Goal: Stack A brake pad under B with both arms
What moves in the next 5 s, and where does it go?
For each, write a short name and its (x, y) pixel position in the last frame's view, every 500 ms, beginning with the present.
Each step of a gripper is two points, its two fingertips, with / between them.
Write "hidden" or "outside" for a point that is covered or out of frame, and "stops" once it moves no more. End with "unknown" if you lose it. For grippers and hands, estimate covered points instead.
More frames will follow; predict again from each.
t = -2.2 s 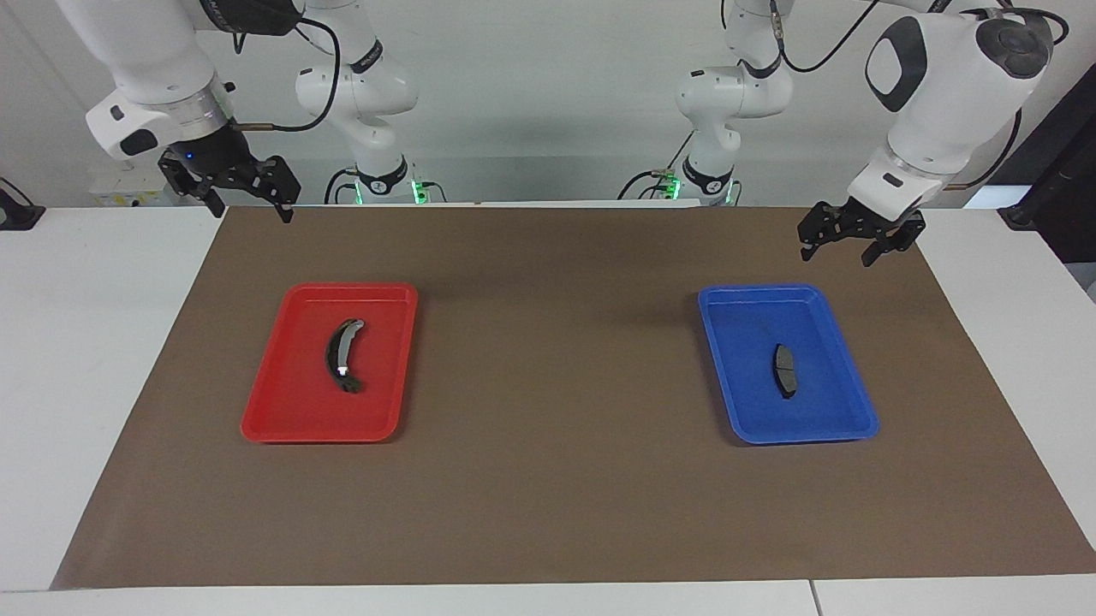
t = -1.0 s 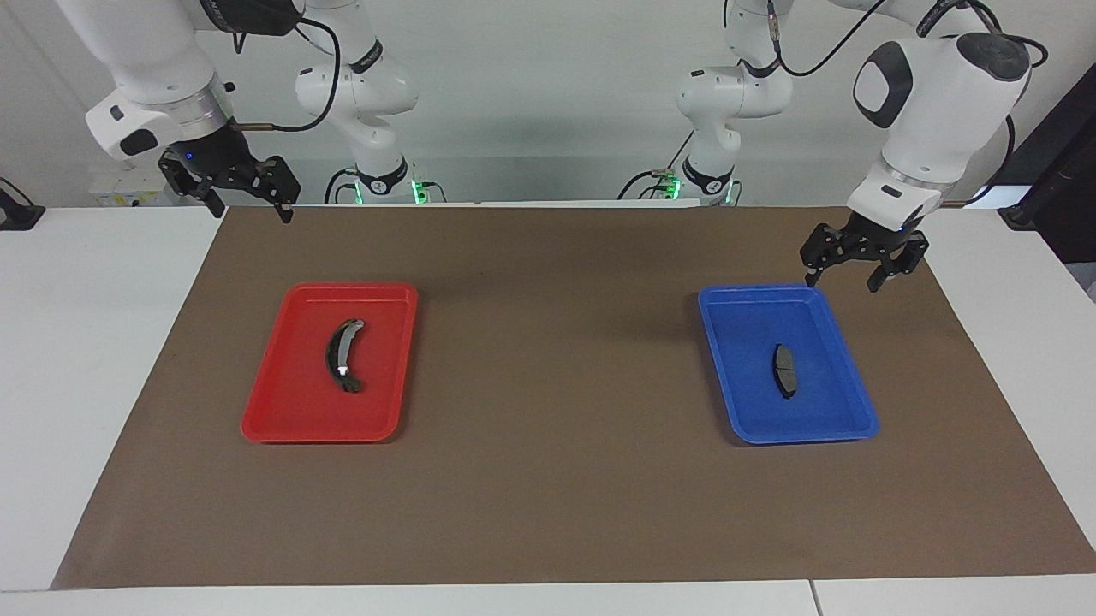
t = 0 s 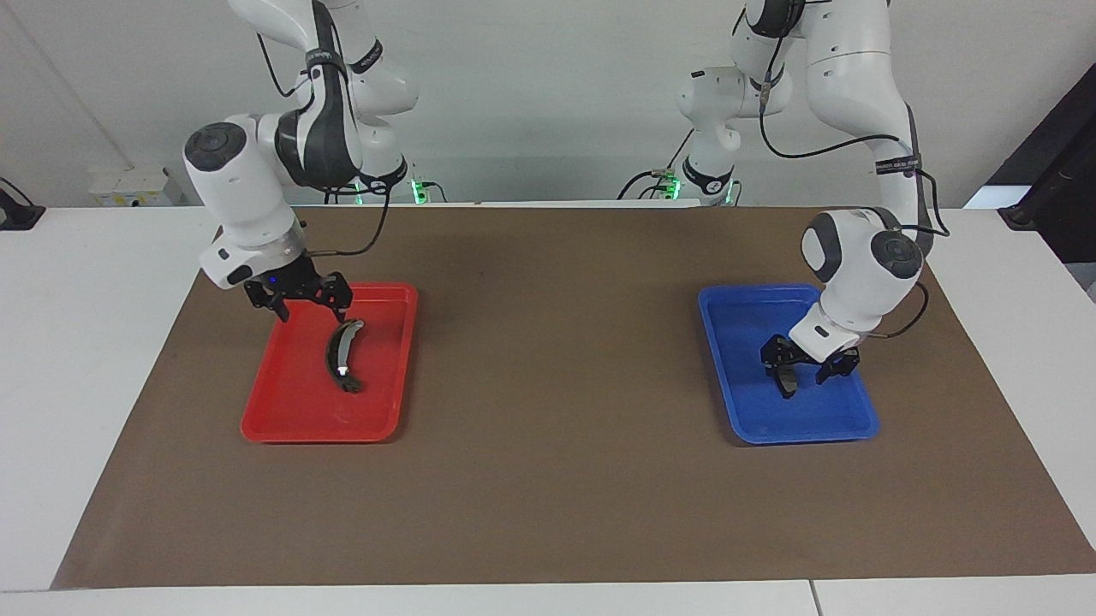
curved brake shoe: (344, 354) (344, 354) (344, 354) (344, 354) (343, 351) (325, 343) (357, 336) (406, 329) (483, 332) (552, 351) (564, 350)
small dark brake pad: (784, 370) (784, 370) (786, 368) (786, 351) (675, 346) (595, 347) (576, 348) stops
robot's left gripper: (773, 373)/(820, 379) (768, 367)/(813, 374) (779, 365)/(798, 368) (776, 343)/(796, 347) (670, 340)/(689, 342) (581, 345)/(600, 345) (553, 343)/(583, 344) (583, 348)/(629, 346) (686, 332)/(737, 332) (784, 293)/(838, 292) (842, 235)/(900, 236)
robot's right gripper: (286, 316)/(338, 317) (310, 350)/(357, 346) (316, 354)/(362, 349) (323, 355)/(356, 350) (329, 352)/(351, 349) (312, 343)/(335, 342) (321, 327)/(344, 327) (394, 318)/(417, 318) (466, 326)/(489, 323) (533, 353)/(555, 351) (541, 352)/(562, 349)

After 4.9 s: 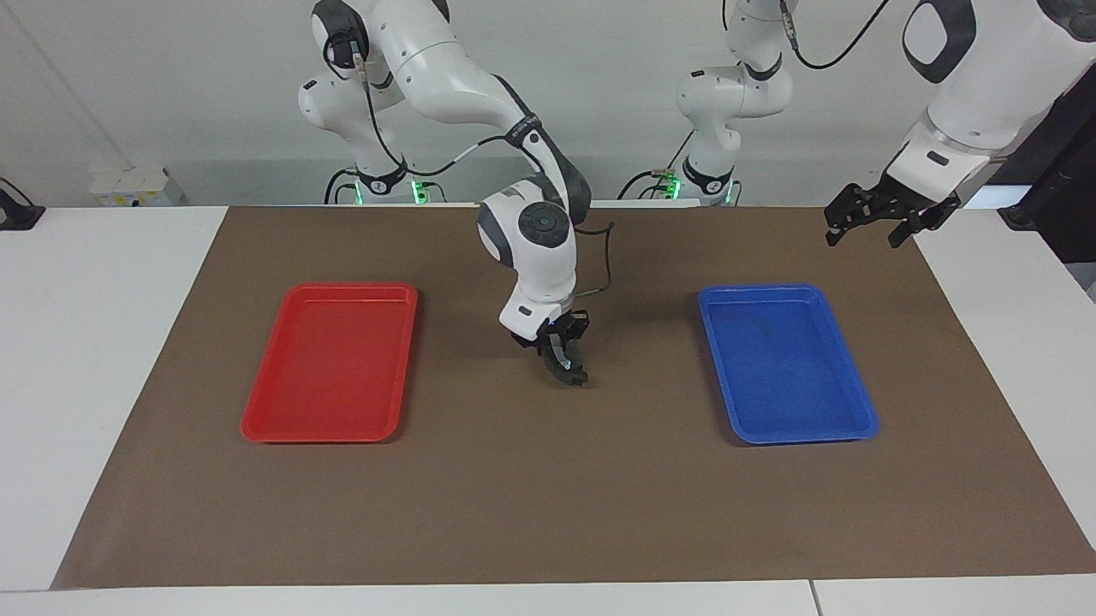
robot's right gripper: (540, 353)/(561, 349) (546, 349)/(567, 345) (546, 350)/(566, 346) (546, 350)/(566, 346) (543, 347)/(563, 343) (541, 345)/(561, 342) (540, 345)/(560, 342) (534, 346)/(564, 341) (517, 336)/(563, 330) (380, 323)/(436, 328) (260, 270)/(319, 278)

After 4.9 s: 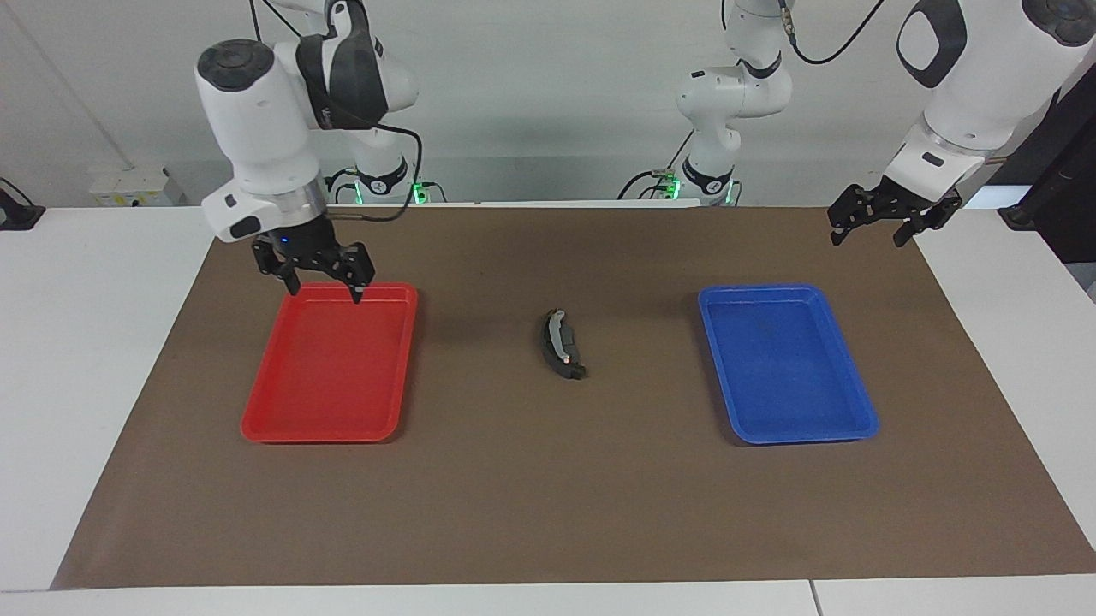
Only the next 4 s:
robot's right gripper: (296, 291)/(354, 299) (213, 222)/(273, 232) (208, 224)/(267, 235) (214, 212)/(274, 222) (233, 213)/(294, 220) (242, 214)/(304, 220) (233, 214)/(295, 220) stops

